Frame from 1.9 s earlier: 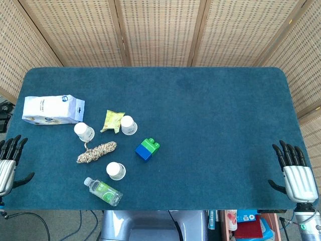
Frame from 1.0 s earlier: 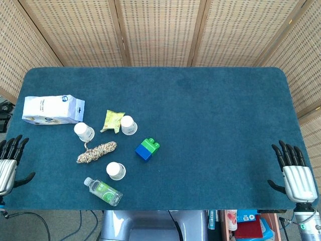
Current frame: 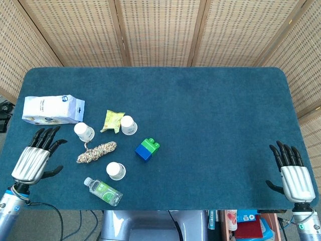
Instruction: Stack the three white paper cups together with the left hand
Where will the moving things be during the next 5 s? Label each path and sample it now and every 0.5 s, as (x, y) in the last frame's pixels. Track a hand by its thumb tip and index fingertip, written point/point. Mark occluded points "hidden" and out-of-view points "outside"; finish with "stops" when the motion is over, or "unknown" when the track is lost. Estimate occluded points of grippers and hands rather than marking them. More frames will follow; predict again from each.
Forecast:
white paper cup: (116, 171) (116, 171) (116, 171) (116, 171) (116, 171) (115, 171) (114, 159) (112, 137) (118, 123) (125, 119) (127, 119)
left robot hand: (62, 167)/(67, 141) (87, 172)/(98, 148) (101, 176)/(112, 152) (104, 177)/(117, 154) (108, 178)/(121, 156) (107, 178)/(117, 160) (104, 169)/(115, 150) (100, 145)/(111, 126) (111, 130)/(117, 111) (119, 126)/(125, 109) (120, 125)/(126, 109)
right robot hand: (266, 181)/(270, 146) (268, 180)/(273, 144) (271, 179)/(277, 144) (272, 179)/(279, 143) (272, 178)/(279, 142) (272, 178)/(279, 142) (272, 177)/(280, 141) (272, 177)/(280, 141) (275, 176)/(285, 140) (277, 175)/(288, 139) (280, 174)/(292, 138)

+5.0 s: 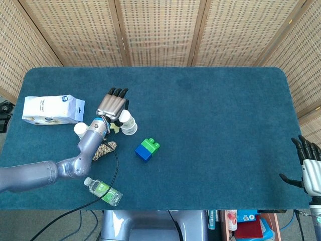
white paper cup: (84, 132) (84, 132) (84, 132) (84, 132) (84, 132) (84, 132) (84, 132) (84, 133) (87, 122) (109, 116) (124, 114)
left robot hand: (120, 125)/(126, 109) (121, 125)/(131, 93) (92, 135)/(103, 106) (69, 140)/(76, 113) (64, 140)/(70, 115) (70, 140)/(78, 117) (74, 140)/(80, 120) (76, 139)/(80, 122) (78, 129)/(83, 110) (99, 124)/(104, 105) (115, 122)/(120, 104)
right robot hand: (280, 174)/(292, 138) (280, 174)/(292, 138) (277, 175)/(288, 139) (275, 176)/(284, 140) (274, 176)/(284, 140) (275, 176)/(285, 140) (275, 176)/(285, 140) (275, 176)/(286, 140) (275, 176)/(285, 140) (277, 175)/(288, 139) (280, 174)/(293, 138)

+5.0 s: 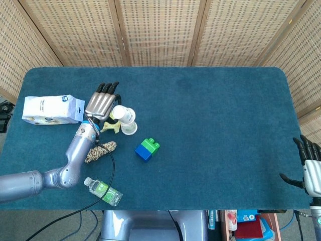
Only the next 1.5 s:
white paper cup: (124, 114) (124, 117) (128, 123) (128, 123)
left robot hand: (115, 122)/(120, 104) (116, 124)/(121, 107) (120, 123)/(127, 92) (112, 125)/(118, 92)

